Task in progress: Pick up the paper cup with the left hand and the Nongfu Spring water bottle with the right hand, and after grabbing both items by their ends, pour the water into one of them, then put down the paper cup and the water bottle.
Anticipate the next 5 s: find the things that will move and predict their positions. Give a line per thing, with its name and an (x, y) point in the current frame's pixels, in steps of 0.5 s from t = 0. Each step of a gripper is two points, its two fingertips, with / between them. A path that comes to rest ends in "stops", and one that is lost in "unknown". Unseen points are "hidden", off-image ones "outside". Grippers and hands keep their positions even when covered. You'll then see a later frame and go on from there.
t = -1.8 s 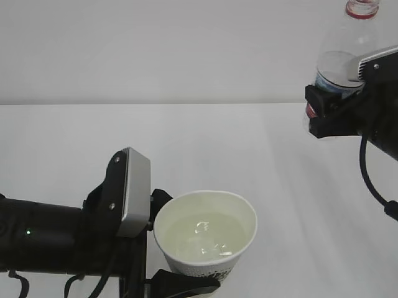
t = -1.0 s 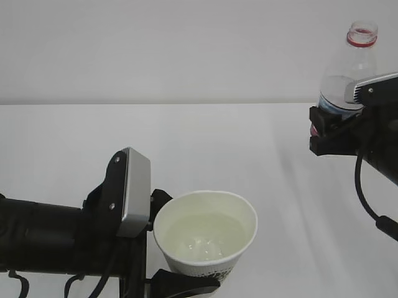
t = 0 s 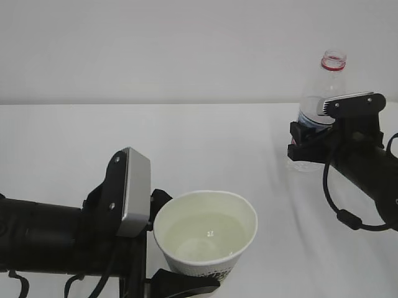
white paper cup: (205, 243) (205, 243) (205, 243) (205, 243) (205, 243) (205, 242) (202, 227) (188, 200) (168, 175) (147, 149) (120, 130)
clear plastic water bottle: (317, 114) (313, 122) stops
robot's left gripper: (203, 227)/(211, 277) (203, 227)/(211, 277) (203, 227)/(211, 277) (203, 227)/(211, 277) (203, 227)/(211, 277) (203, 226)/(211, 276) (201, 216)/(213, 262) (196, 196)/(213, 234) (184, 170)/(205, 201) (151, 144)/(174, 167) (114, 129)/(139, 145)
robot's right gripper: (291, 132)/(317, 126) (288, 140)/(312, 134) (288, 137)/(313, 132) (285, 134)/(316, 127) (286, 129)/(318, 123) (299, 155)/(333, 148) (313, 152)/(349, 144) (317, 154)/(353, 147) (315, 155)/(350, 147) stops

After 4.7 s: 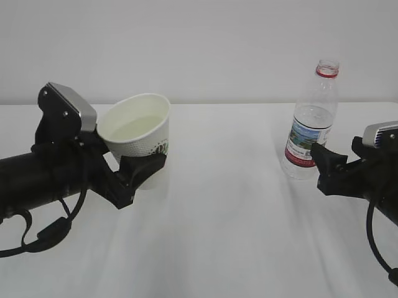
white paper cup: (138, 137) (106, 124) (74, 112) (46, 105) (24, 104) (15, 113) (19, 119) (23, 115) (30, 116) (38, 126) (41, 129)
robot's left gripper: (135, 137)/(159, 156) (101, 123)/(127, 138) (70, 114)/(98, 125) (39, 109)/(69, 116) (11, 107)/(43, 111) (7, 118)/(38, 120) (10, 126)/(40, 126) (15, 119)/(44, 120) (23, 120)/(51, 120) (31, 131)/(58, 131) (32, 132)/(59, 132)

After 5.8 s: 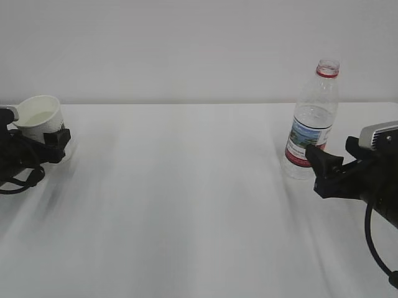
robot's left gripper: (34, 132)/(63, 132) (31, 139)/(62, 140) (21, 148)/(54, 148) (11, 143)/(46, 144) outside/(32, 124) outside/(6, 95) outside outside outside outside outside
robot's right gripper: (307, 157)/(342, 148) (307, 157)/(341, 148) (307, 157)/(341, 148) (310, 145)/(345, 136) (322, 123)/(360, 113) (339, 108)/(380, 97) (369, 93)/outside outside outside outside outside

